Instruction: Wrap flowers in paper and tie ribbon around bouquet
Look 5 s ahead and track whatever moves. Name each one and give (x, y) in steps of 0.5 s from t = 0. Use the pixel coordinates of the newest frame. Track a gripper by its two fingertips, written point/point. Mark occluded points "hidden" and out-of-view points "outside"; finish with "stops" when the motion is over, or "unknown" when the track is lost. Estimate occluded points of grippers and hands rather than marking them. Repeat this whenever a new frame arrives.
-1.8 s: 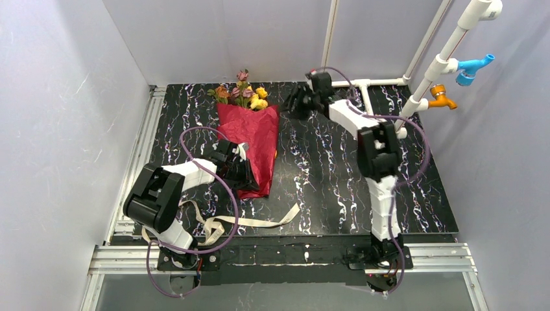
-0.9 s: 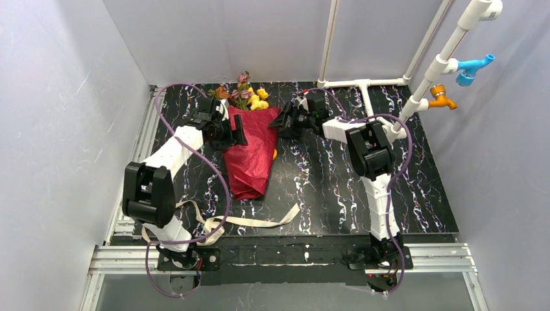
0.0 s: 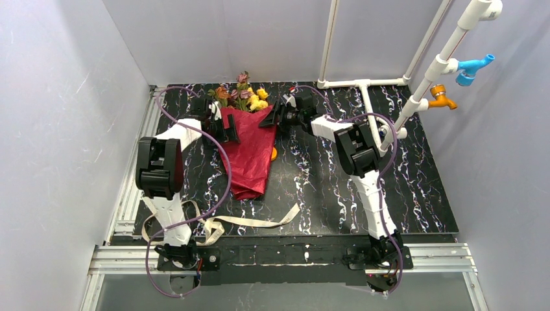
cream ribbon: (215, 223) (215, 223) (215, 223) (215, 223) (215, 223) (215, 223) (215, 223) (215, 223) (214, 222) (216, 215) (226, 204)
left gripper: (238, 142)/(231, 114) (240, 133)/(227, 108) (243, 128)/(228, 105) (242, 129)/(232, 115) (237, 135)/(236, 131) (235, 138)/(235, 135) stops
right gripper: (259, 126)/(279, 133) (256, 128)/(277, 131) (254, 125)/(274, 129) (253, 124)/(273, 128) (262, 123)/(280, 129) (283, 138)/(298, 148) (299, 175)/(316, 190) (286, 199)/(302, 210) (281, 208)/(291, 213) (290, 176)/(294, 178) (313, 137)/(317, 139)

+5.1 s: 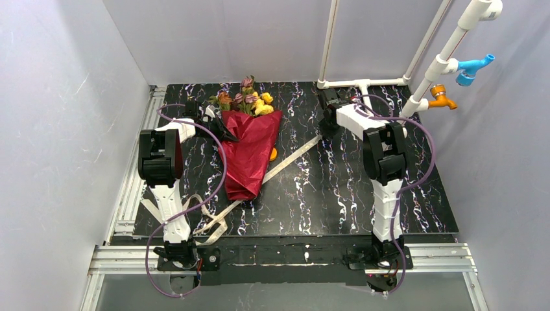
bouquet in red paper: (248, 138) (248, 140) (242, 141) (237, 141) (236, 141) (235, 141) (240, 146) (249, 151) (257, 163) (257, 175) (257, 174)
orange tape measure: (272, 154) (272, 154) (270, 154) (269, 153) (270, 151) (278, 135) hidden hidden (318, 101) (318, 101) hidden
left gripper: (237, 142)/(237, 138) (236, 143)/(236, 140) (230, 145)/(230, 142) (227, 146)/(227, 143) (225, 147)/(225, 143) (225, 147)/(225, 144) (230, 153)/(230, 149) (240, 157)/(240, 154) (250, 167)/(250, 163) (247, 180)/(247, 177) (246, 181)/(246, 178)
right gripper: (320, 136)/(323, 137) (307, 134)/(321, 142) (277, 144)/(292, 150) (263, 150)/(277, 153) (262, 149)/(278, 151) (270, 134)/(284, 136) (287, 121)/(300, 125) (284, 126)/(299, 131) (271, 142)/(289, 146) (265, 144)/(283, 145) (275, 132)/(290, 136)

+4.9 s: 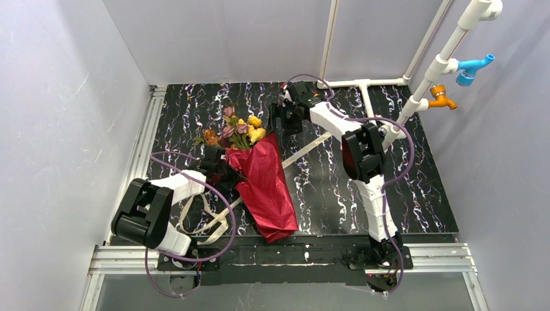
cream ribbon: (238, 195) (238, 195) (238, 195) (238, 196) (240, 191) (244, 184) (236, 186) (223, 191) (215, 195) stops
left gripper: (246, 181)/(246, 178) (246, 180)/(246, 176) (246, 180)/(246, 176) (246, 180)/(246, 176) (247, 177)/(247, 174) (248, 173)/(249, 170) (235, 173)/(236, 167) (216, 174)/(218, 166) (194, 180)/(197, 170) (169, 193)/(171, 184) (151, 204)/(155, 196)
right gripper: (269, 131)/(284, 136) (302, 136)/(317, 140) (312, 137)/(325, 140) (319, 139)/(325, 141) (311, 124)/(314, 126) (295, 98)/(299, 102) (266, 112)/(270, 116) (232, 143)/(235, 145) (210, 162)/(216, 165) (208, 164)/(218, 168) (217, 175)/(229, 178)

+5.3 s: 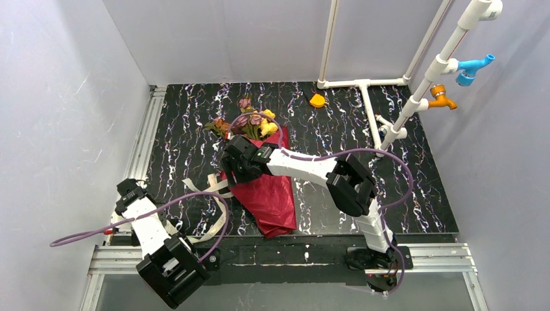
cream ribbon: (217, 198) (217, 198) (217, 198) (217, 198) (217, 198) (217, 198) (216, 197) (216, 195) (218, 189) (221, 182) (225, 181)
left gripper: (146, 208)/(150, 203) (144, 208)/(150, 203) (144, 207)/(149, 202) (148, 205)/(151, 202) (153, 204)/(156, 200) (157, 206)/(160, 203) (159, 206)/(161, 203) (163, 199)/(165, 197) (174, 180)/(174, 177) (203, 158)/(203, 155) (220, 151)/(221, 148)
right gripper: (227, 184)/(239, 186) (229, 184)/(241, 183) (237, 181)/(250, 178) (237, 181)/(251, 178) (237, 182)/(251, 179) (237, 182)/(251, 180) (238, 181)/(252, 178) (238, 178)/(253, 175) (235, 174)/(250, 172) (238, 167)/(253, 167) (248, 165)/(260, 168)

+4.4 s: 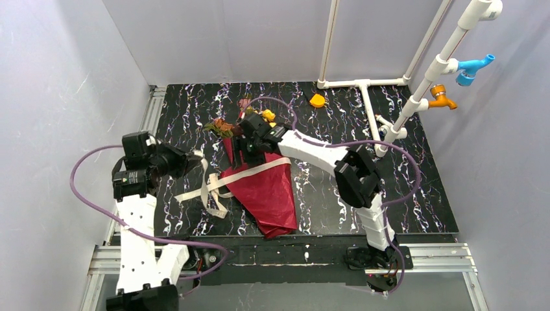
cream ribbon: (220, 182) (224, 181) (228, 180) (232, 179) (233, 179) (233, 179) (233, 179) (235, 177) (237, 176) (235, 178) (233, 179)
left gripper: (199, 160)/(199, 156) (216, 153)/(217, 150) (233, 146)/(235, 143) (250, 138)/(253, 137) (252, 138)/(256, 137) (253, 139)/(256, 137) (253, 138)/(256, 137) (257, 131)/(260, 129) (259, 129)/(264, 127) (249, 149)/(258, 145) (237, 145)/(249, 147)
right gripper: (236, 168)/(251, 167) (246, 165)/(259, 167) (255, 163)/(266, 168) (264, 160)/(274, 169) (266, 157)/(275, 166) (266, 155)/(274, 163) (267, 155)/(275, 163) stops

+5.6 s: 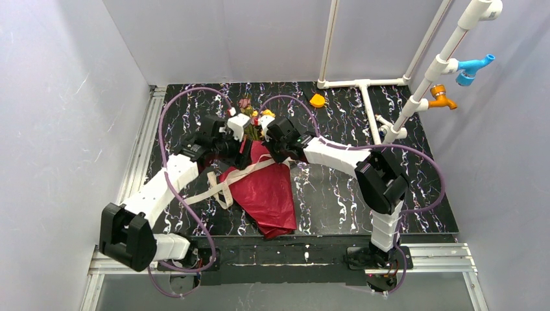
left gripper: (241, 168)/(249, 162) (251, 172)/(260, 166) (262, 175)/(271, 170) (266, 174)/(274, 170) (266, 173)/(273, 170) (264, 176)/(271, 172) (264, 177)/(270, 174) (268, 174)/(274, 171) (271, 173)/(276, 169) (272, 173)/(278, 168) (274, 169)/(279, 165)
right gripper: (271, 154)/(277, 161) (276, 151)/(283, 157) (282, 149)/(290, 154) (284, 147)/(293, 153) (284, 146)/(293, 152) (281, 144)/(291, 150) (279, 142)/(289, 148) (281, 139)/(291, 144) (286, 139)/(298, 146) (295, 144)/(312, 155) (283, 155)/(297, 167)

